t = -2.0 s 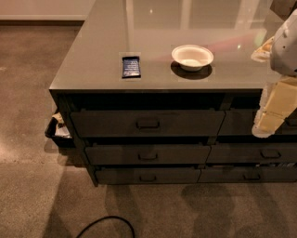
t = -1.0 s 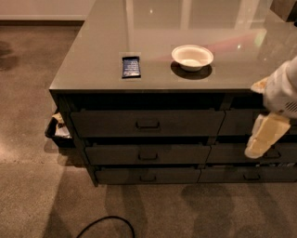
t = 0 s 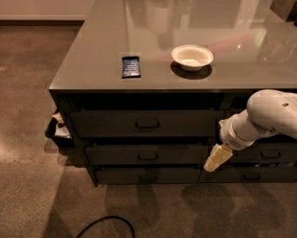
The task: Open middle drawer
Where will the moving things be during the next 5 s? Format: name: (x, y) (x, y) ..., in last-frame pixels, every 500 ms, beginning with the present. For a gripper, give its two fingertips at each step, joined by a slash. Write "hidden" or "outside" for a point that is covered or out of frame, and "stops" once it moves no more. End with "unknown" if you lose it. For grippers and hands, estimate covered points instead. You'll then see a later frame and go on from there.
robot gripper: (220, 122)/(207, 170) (212, 130)/(203, 175) (204, 138)/(198, 180) (197, 144)/(193, 184) (192, 147)/(187, 187) (186, 150)/(181, 190) (184, 150)/(179, 191) (182, 146)/(176, 185) (182, 140)/(173, 178) (181, 139)/(170, 173) (181, 139)/(169, 170)

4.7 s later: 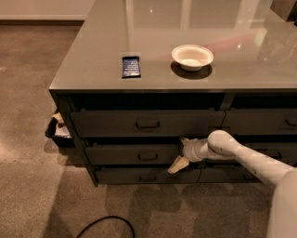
dark gray drawer with metal handle: (148, 154) (148, 154) (147, 155) (147, 157) (147, 158) (147, 161) (147, 164) (147, 166) (147, 168) (147, 170) (147, 171)
robot gripper: (181, 139)/(169, 172) (181, 139)/(169, 169) (180, 141)/(170, 167) (179, 144)/(171, 166) (180, 146)/(173, 168) (182, 149)/(175, 172) (183, 155)/(177, 175) (185, 160)/(180, 179) (185, 166)/(181, 182) (185, 170)/(181, 186) (185, 169)/(181, 190)

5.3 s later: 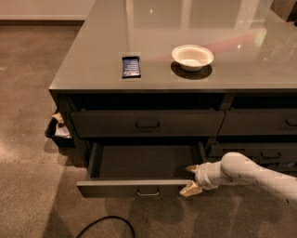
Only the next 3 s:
dark gray drawer with metal handle: (147, 172) (147, 172) (147, 172) (147, 176) (147, 179) (147, 183) (147, 187)
robot gripper: (186, 169)/(181, 193) (188, 166)/(182, 200) (190, 163)/(184, 206) (189, 174)/(184, 207) (187, 185)/(185, 207) (186, 195)/(185, 210) (187, 202)/(186, 218)

